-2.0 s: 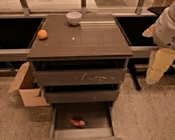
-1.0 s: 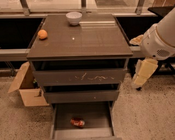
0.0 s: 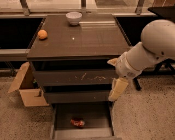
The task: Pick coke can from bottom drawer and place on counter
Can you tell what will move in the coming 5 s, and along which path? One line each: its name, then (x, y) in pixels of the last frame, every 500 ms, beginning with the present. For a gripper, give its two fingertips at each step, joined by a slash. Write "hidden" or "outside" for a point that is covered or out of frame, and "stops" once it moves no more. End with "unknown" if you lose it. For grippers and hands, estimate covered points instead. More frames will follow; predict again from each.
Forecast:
robot gripper with yellow fingers: (108, 62)/(111, 100) (103, 66)/(106, 102) (98, 71)/(101, 106) (93, 76)/(96, 110) (88, 83)/(90, 116) (85, 89)/(87, 120) (84, 91)/(86, 122) (84, 96)/(86, 125) (82, 100)/(85, 128) (81, 104)/(84, 130) (80, 106)/(83, 132)

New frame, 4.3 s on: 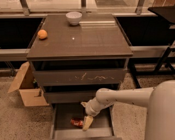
robot gripper with yellow fingers: (81, 103)/(84, 130) (80, 105)/(83, 131) (79, 107)/(82, 132) (78, 107)/(79, 131) (76, 108)/(77, 130) (76, 108)/(76, 130) (75, 109)/(75, 130) (76, 110)/(76, 130) (77, 111)/(77, 131) (77, 113)/(77, 130) (76, 115)/(75, 128)

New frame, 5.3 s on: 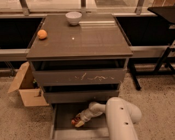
red coke can: (78, 120) (78, 120) (78, 121) (76, 121) (74, 122) (73, 121) (73, 120) (74, 118) (75, 114) (77, 113) (84, 105)
robot gripper with yellow fingers: (76, 117)/(76, 126) (75, 116)/(76, 126) (75, 116)/(76, 127) (73, 117)/(75, 128) (70, 116)/(73, 129) (69, 115)/(73, 128) (68, 114)/(72, 127) (69, 111)/(73, 125) (70, 108)/(75, 121) (72, 106)/(77, 120) (79, 98)/(85, 113)

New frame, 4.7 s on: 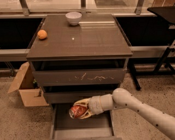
red coke can: (79, 111) (87, 102) (91, 97) (93, 94) (98, 84) (103, 69) (106, 58) (106, 49) (104, 43) (103, 38) (102, 34)
robot gripper with yellow fingers: (74, 104)/(79, 118) (82, 95)/(88, 110) (86, 89)/(92, 105) (88, 85)/(94, 101) (92, 76)/(98, 92) (98, 61)/(103, 77) (100, 49)/(106, 67) (101, 41)/(106, 59) (99, 34)/(104, 52) (99, 31)/(102, 47) (99, 27)/(100, 43)

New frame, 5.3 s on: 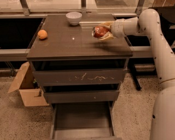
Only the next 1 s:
robot gripper with yellow fingers: (98, 25)/(99, 40) (100, 23)/(100, 40) (104, 19)/(101, 42)

